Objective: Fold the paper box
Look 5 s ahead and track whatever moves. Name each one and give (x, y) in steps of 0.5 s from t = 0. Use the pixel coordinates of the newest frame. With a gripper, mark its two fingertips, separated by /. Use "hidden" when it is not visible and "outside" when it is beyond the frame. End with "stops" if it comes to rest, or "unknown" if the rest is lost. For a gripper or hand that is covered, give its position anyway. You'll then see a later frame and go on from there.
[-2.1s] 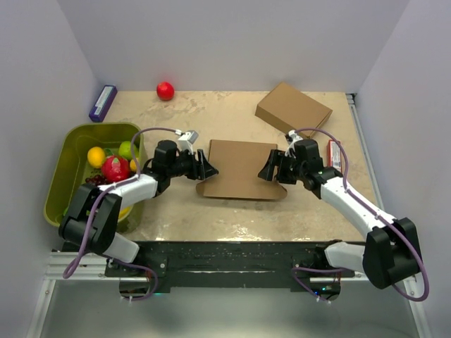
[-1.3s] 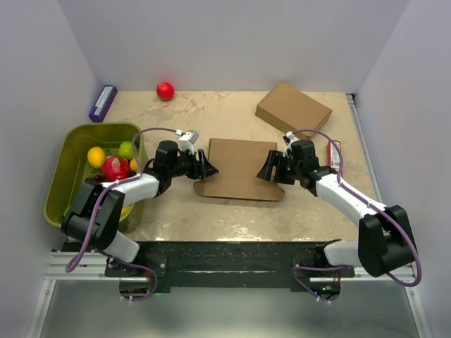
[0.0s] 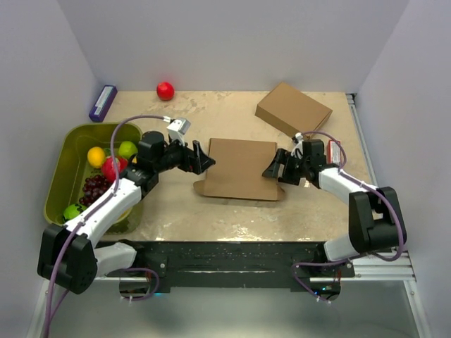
robot's left gripper: (198, 154)/(214, 161) (198, 157)/(214, 162) (196, 158)/(212, 159) (197, 160)/(212, 159) (201, 159)/(215, 158) (205, 164)/(217, 162) (209, 163)/(219, 160) (212, 165)/(221, 163) (209, 163)/(217, 160) (204, 164)/(212, 160) (204, 166)/(212, 162)
robot's right gripper: (264, 174)/(278, 179) (269, 174)/(272, 176) (271, 173)/(273, 174) (274, 173)/(275, 174) (276, 173)/(276, 174) (276, 173)/(277, 174) (279, 173)/(280, 173) (271, 160)/(289, 160) (223, 187)/(243, 170) (214, 200)/(232, 182) (220, 192)/(237, 177)

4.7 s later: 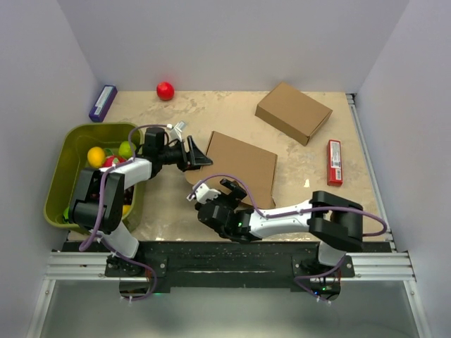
brown cardboard box with flaps: (238, 169) (238, 168) (237, 165) (238, 162) (238, 155) (232, 165) (233, 166) (234, 166) (236, 169) stops
robot's left gripper: (204, 166)/(212, 161) (204, 166)/(211, 162) (203, 165)/(210, 161) (190, 143)/(202, 142) (167, 129)/(184, 137) (190, 145)/(202, 166) (188, 147)/(202, 167) (190, 151)/(203, 166) (197, 159)/(200, 162) (200, 162)/(200, 162) (198, 163)/(198, 163)
robot's right gripper: (217, 196)/(234, 180) (226, 185)/(240, 173) (230, 183)/(237, 176) (236, 181)/(241, 175) (239, 174)/(244, 168) (234, 173)/(239, 166) (232, 176)/(236, 170) (230, 174)/(234, 169) (229, 176)/(234, 168) (224, 179)/(240, 160) (255, 163)/(280, 152)

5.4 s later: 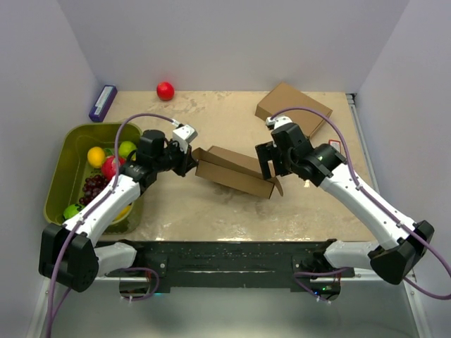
brown cardboard box with flaps: (237, 172) (236, 171) (236, 169) (235, 166) (235, 163) (236, 159) (235, 161) (235, 158) (230, 154) (226, 151) (224, 147)
robot's left gripper: (198, 163)/(198, 163) (198, 163)/(198, 163) (198, 160)/(198, 160) (198, 160)/(198, 160) (197, 159)/(197, 159) (199, 156)/(199, 156) (198, 158)/(198, 158) (199, 154)/(200, 155) (191, 147)/(203, 152) (185, 142)/(201, 147) (182, 141)/(198, 146)
robot's right gripper: (265, 169)/(290, 161) (268, 172)/(293, 165) (275, 180)/(291, 175) (279, 175)/(279, 175) (279, 172)/(279, 172) (279, 164)/(279, 164) (278, 168)/(278, 168) (277, 165)/(277, 165) (268, 158)/(268, 158) (263, 154)/(263, 154) (261, 148)/(261, 148)

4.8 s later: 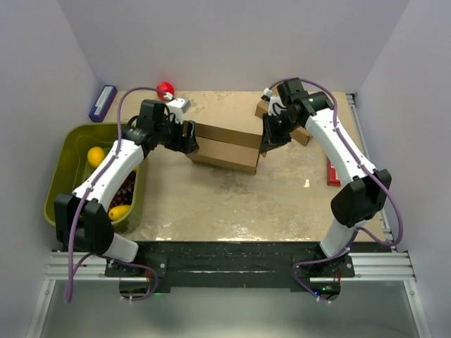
brown cardboard box with flaps: (225, 149) (226, 145) (232, 143) (233, 139) (233, 140) (233, 149) (229, 157) (225, 157) (225, 152) (230, 143) (245, 133)
robot's left gripper: (182, 142)/(198, 147) (186, 138)/(198, 142) (193, 141)/(201, 143) (195, 139)/(202, 141) (198, 138)/(199, 139) (198, 146)/(199, 147) (191, 145)/(199, 149) (186, 140)/(201, 147) (175, 137)/(195, 144) (179, 118)/(199, 127) (191, 99)/(207, 109)
robot's right gripper: (262, 151)/(262, 151) (259, 146)/(263, 146) (260, 141)/(273, 141) (265, 138)/(272, 138) (270, 137)/(270, 137) (272, 146)/(272, 146) (269, 160)/(269, 160) (265, 159)/(265, 159) (265, 157)/(265, 158) (265, 156)/(266, 156) (264, 153)/(265, 153)

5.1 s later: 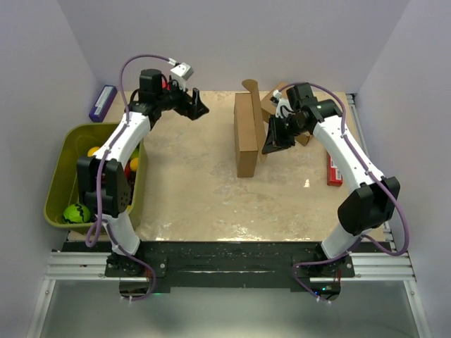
robot's left gripper: (194, 99)/(208, 109) (205, 127)/(218, 131) (212, 144)/(224, 147) (231, 159)/(244, 163) (249, 163)/(261, 172) (255, 154)/(267, 166) (217, 126)/(234, 137) (200, 80)/(217, 93) (205, 87)/(220, 100) (208, 84)/(221, 97) (211, 81)/(222, 92)
robot's right gripper: (264, 152)/(264, 152) (255, 147)/(270, 148) (253, 125)/(273, 124) (238, 124)/(253, 122) (231, 127)/(241, 123) (237, 125)/(250, 121) (265, 96)/(286, 93) (277, 130)/(299, 130) (281, 132)/(300, 132) (279, 133)/(294, 133) (277, 135)/(288, 135)

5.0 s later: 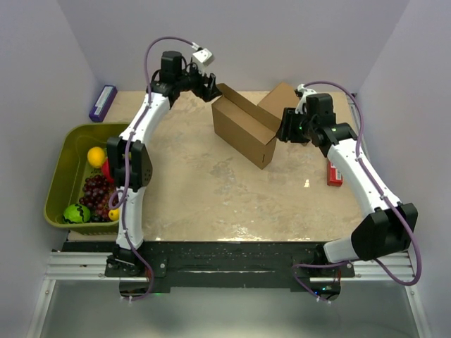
robot's left gripper: (211, 81)/(222, 92) (216, 86)/(220, 90) (220, 91)/(220, 91) (217, 96)/(217, 96) (210, 109)/(210, 109) stops
robot's right gripper: (277, 135)/(288, 135) (279, 135)/(285, 135) (282, 134)/(283, 134) (282, 131)/(283, 131) (282, 126)/(282, 126) stops

